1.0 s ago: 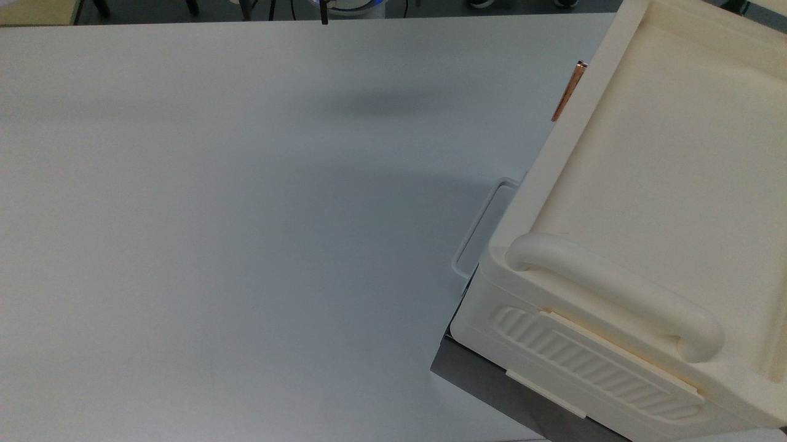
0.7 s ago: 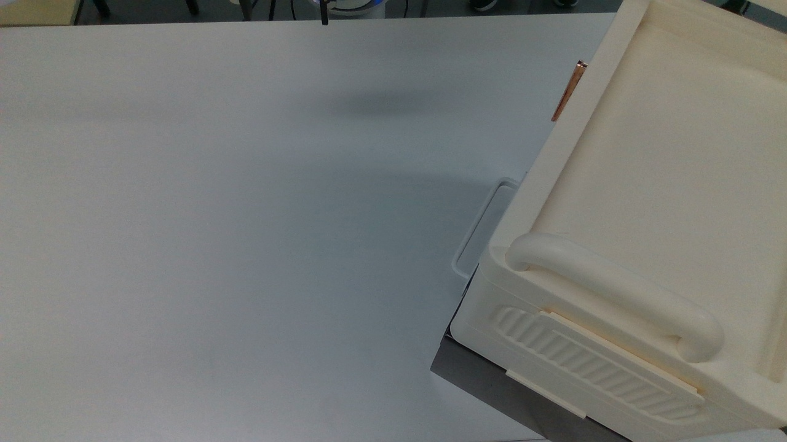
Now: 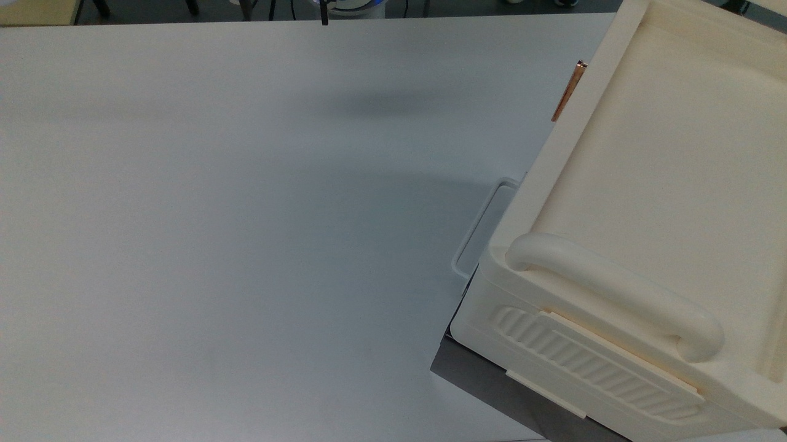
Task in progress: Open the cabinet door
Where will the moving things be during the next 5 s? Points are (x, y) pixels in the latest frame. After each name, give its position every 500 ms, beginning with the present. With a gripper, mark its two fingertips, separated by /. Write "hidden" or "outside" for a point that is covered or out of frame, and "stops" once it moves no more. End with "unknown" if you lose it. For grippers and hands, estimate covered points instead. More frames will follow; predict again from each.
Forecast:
cream cabinet door with copper handle: (539, 165) (539, 165) (539, 165) (539, 165) (539, 165) (539, 165) (537, 163) (526, 159) stops
gripper: (255, 18)/(325, 21) (297, 32)/(367, 31) (392, 64)/(460, 46) (486, 84)/(543, 58) (541, 102)/(582, 74) (560, 97)/(578, 81) (562, 92)/(570, 85) (525, 78)/(534, 71) (404, 14)/outside outside (553, 25)/outside

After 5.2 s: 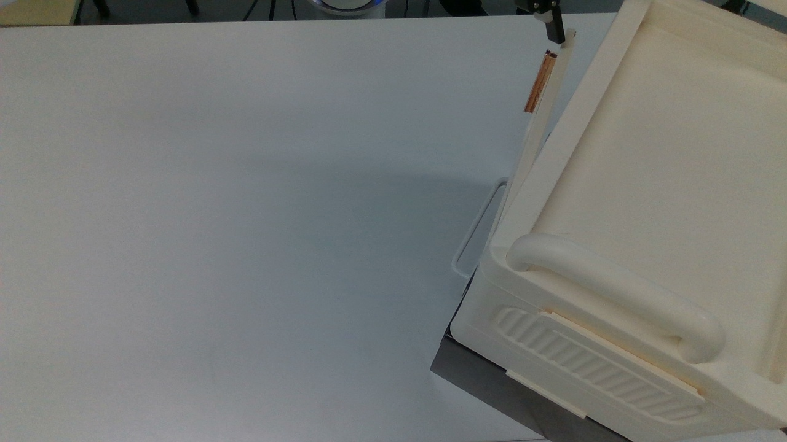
cream cabinet door with copper handle: (524, 158) (525, 158) (526, 159) (526, 159) (525, 158) (517, 158) (494, 158) (429, 173) (376, 211) (360, 231) (357, 240)
gripper: (563, 41)/(630, 7) (569, 44)/(635, 5) (564, 45)/(616, 1) (570, 20)/outside (593, 29)/outside (595, 42)/outside (538, 55)/(586, 11) (404, 69)/(467, 34) (291, 76)/(364, 52) (293, 87)/(364, 65) (312, 74)/(381, 58)

